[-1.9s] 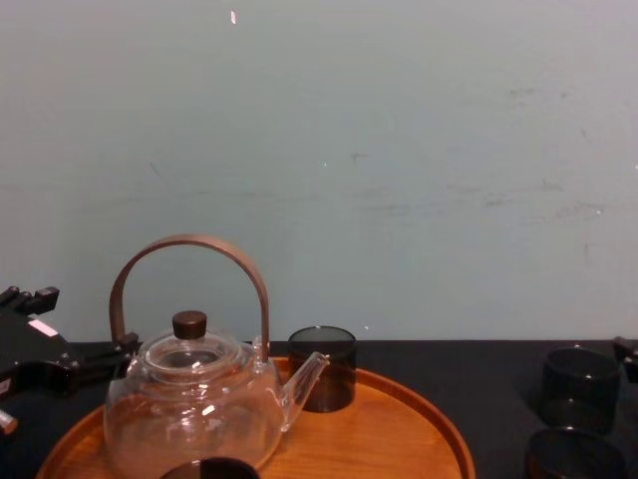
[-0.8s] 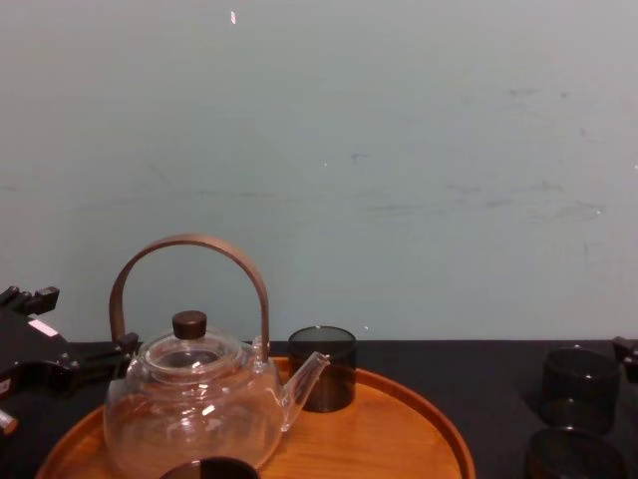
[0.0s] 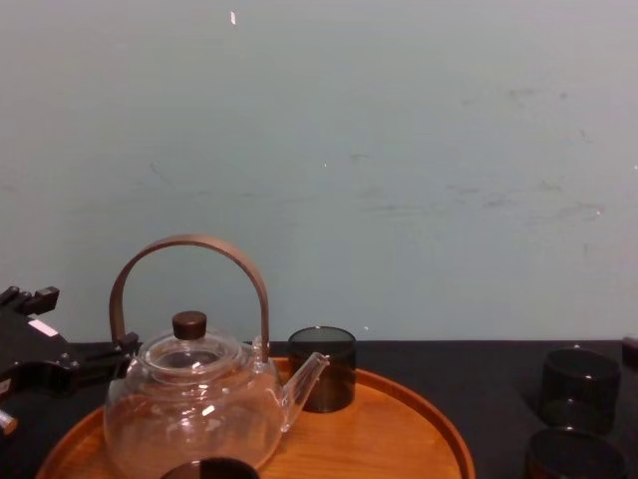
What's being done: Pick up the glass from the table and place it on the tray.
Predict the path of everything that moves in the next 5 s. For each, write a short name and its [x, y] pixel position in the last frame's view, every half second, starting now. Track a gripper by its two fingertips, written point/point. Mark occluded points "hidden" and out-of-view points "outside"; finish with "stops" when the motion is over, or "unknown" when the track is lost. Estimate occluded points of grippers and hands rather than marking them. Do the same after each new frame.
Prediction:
smoked glass cup: [575, 467] [575, 467] [575, 467] [575, 467] [575, 467] [574, 465] [571, 463] [567, 461] [556, 454] [522, 424] [480, 392]
right gripper: [625, 349]/[636, 311] [582, 432]/[636, 381] outside outside outside [541, 477]/[616, 467] [532, 477]/[593, 459] [524, 477]/[580, 454] [512, 473]/[568, 444] [477, 444]/[533, 406] [436, 414]/[492, 369]

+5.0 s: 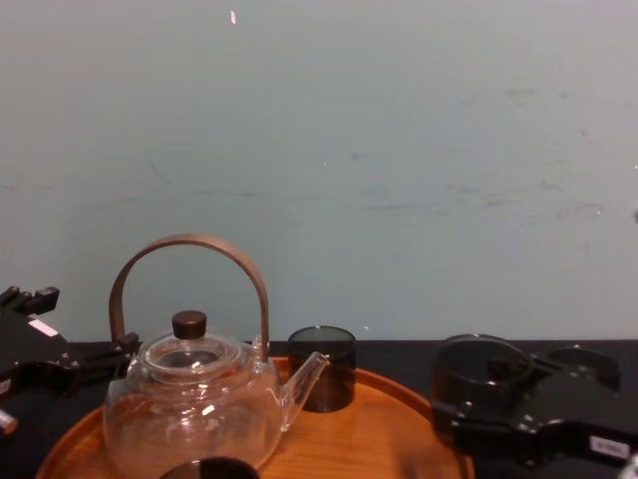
smoked glass cup: [480, 392] [409, 398] [359, 414] [331, 436] [325, 456] [319, 465] [311, 469] [309, 470] stops
right gripper: [436, 414]/[492, 369] [364, 423]/[419, 373] [315, 443]/[373, 387] [288, 468]/[345, 413] [281, 477]/[338, 440] [275, 477]/[332, 456] [267, 477]/[324, 467] [269, 477]/[329, 468] [270, 477]/[335, 470] [291, 477]/[357, 472] [323, 477]/[388, 477]

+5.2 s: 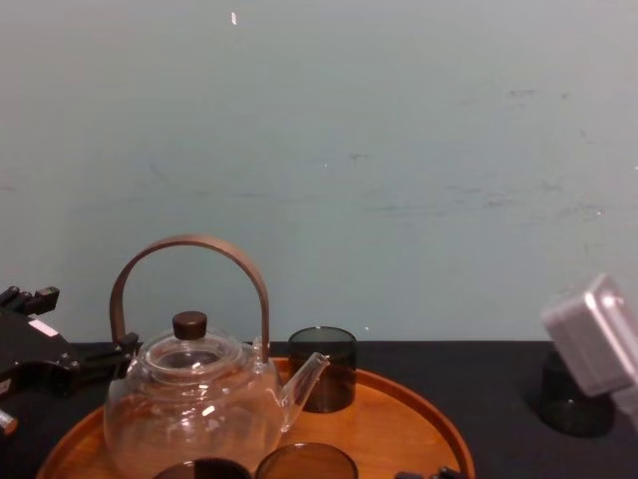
right gripper: [335, 477]/[400, 477] [415, 472]/[479, 457] [495, 464]/[559, 435] [575, 457]/[636, 413] [575, 433]/[636, 394] [575, 409]/[636, 376] [570, 397]/[630, 368] [554, 397]/[611, 371] [543, 391]/[596, 365] stops

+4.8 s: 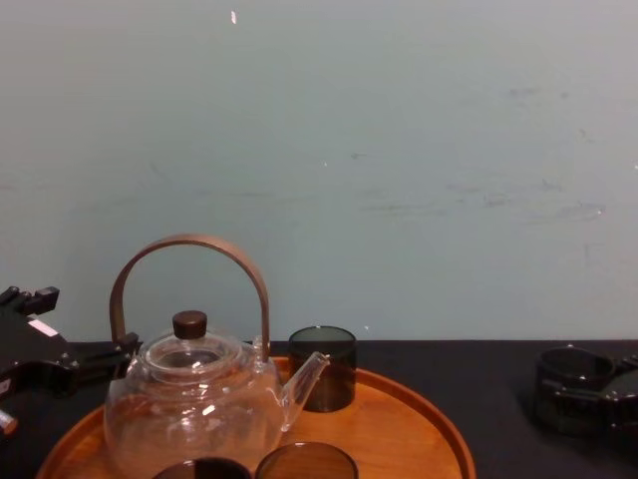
smoked glass cup: [573, 390] [562, 381] [545, 363] [517, 352] [495, 353] [470, 359] [444, 366] [419, 374] [414, 375] stops
right gripper: [544, 390]/[597, 365] [534, 383]/[587, 356] [517, 364]/[570, 335] [491, 356]/[542, 322] [467, 358]/[518, 321] [442, 366]/[492, 327] [416, 374]/[466, 333] [391, 383]/[440, 340] [386, 384]/[435, 341] stops

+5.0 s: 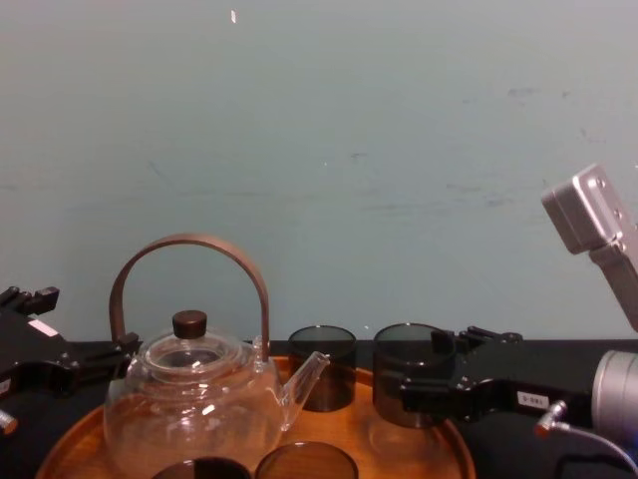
smoked glass cup: [414, 375] [414, 372] [418, 367] [412, 376] [400, 392] [392, 404] [387, 415] [384, 427] stops
right gripper: [386, 384]/[435, 341] [386, 381]/[435, 338] [391, 376]/[441, 333] [385, 386]/[434, 342] [373, 401]/[424, 357] [364, 412]/[415, 368] [360, 420]/[411, 376] [358, 421]/[412, 373] [373, 430]/[424, 383] [406, 443]/[459, 393] [477, 396]/[533, 350]

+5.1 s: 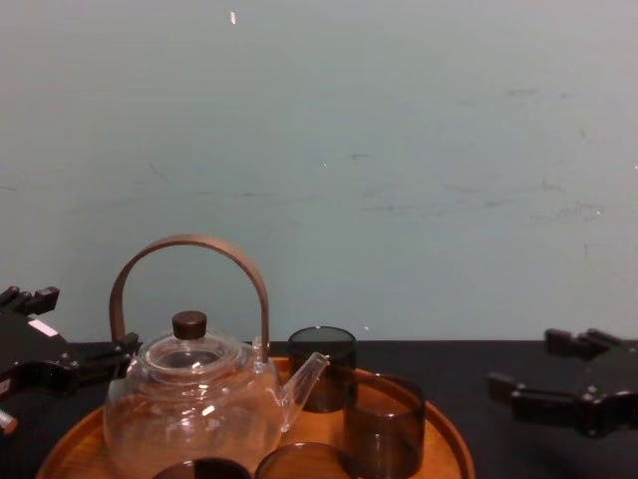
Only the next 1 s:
right gripper: [491, 386]/[548, 341] [553, 355]/[615, 315] [552, 356]/[614, 316]

